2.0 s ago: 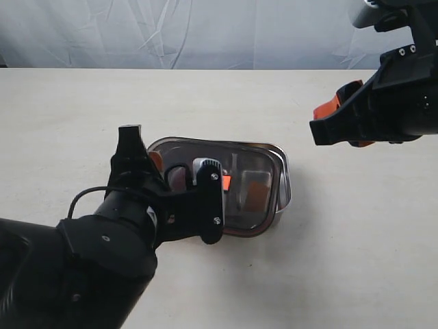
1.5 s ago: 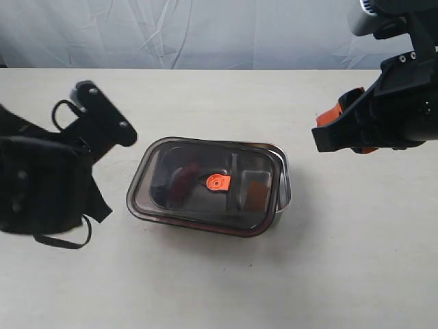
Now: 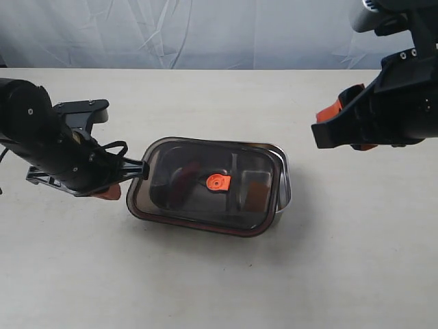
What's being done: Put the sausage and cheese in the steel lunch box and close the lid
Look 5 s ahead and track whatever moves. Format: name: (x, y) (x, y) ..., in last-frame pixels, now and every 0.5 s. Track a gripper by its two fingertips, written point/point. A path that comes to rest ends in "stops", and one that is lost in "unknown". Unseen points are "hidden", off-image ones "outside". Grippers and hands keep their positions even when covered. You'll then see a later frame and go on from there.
dark translucent lid with orange valve: (206, 186) (212, 183) (218, 181) (223, 179) (223, 179) (223, 179) (223, 178) (223, 175) stops
robot's left gripper: (120, 195)/(120, 194) (133, 199)/(133, 199) (146, 188)/(146, 188) (143, 196)/(144, 196) (137, 194)/(137, 194) (138, 190)/(139, 190) (138, 190)/(139, 190) (136, 195)/(136, 195) (137, 185)/(137, 185) (143, 166)/(143, 166) (148, 171)/(148, 171)
robot's right gripper: (321, 122)/(350, 111) (323, 122)/(351, 110) (323, 122)/(352, 110) (333, 144)/(362, 132) (315, 211)/(316, 210) (284, 241)/(284, 241) (279, 234)/(279, 234) (279, 227)/(280, 227) (283, 223)/(283, 223) (292, 222)/(293, 222) (330, 174)/(331, 173)

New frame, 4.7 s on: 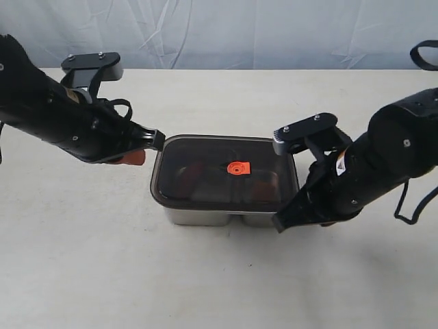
robot's left gripper: (144, 158)/(145, 158) (148, 177)/(148, 177) (152, 173)/(152, 173) (154, 171)/(154, 171) (154, 171)/(154, 171) (134, 139)/(134, 139) (162, 136)/(162, 136) (173, 168)/(173, 167) (176, 172)/(177, 172) (177, 173)/(177, 173) (177, 167)/(177, 167)
robot's right gripper: (308, 213)/(308, 213) (337, 170)/(338, 170) (339, 170)/(339, 169) (339, 170)/(339, 169) (339, 170)/(339, 170) (310, 151)/(310, 151) (282, 148)/(282, 148) (278, 152)/(278, 152) (274, 168)/(274, 168) (271, 172)/(271, 172) (269, 171)/(269, 171)

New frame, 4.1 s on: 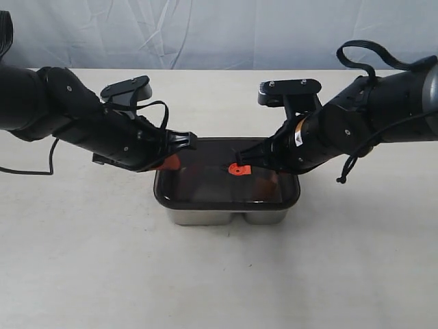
robot's left gripper: (177, 172)/(177, 172) (177, 173)/(178, 173) (172, 158)/(172, 158) outside outside outside outside outside outside outside outside
robot's right gripper: (273, 169)/(273, 169) (270, 173)/(270, 173) (273, 169)/(273, 169) (385, 102)/(385, 102) (420, 169)/(420, 169) outside outside stops

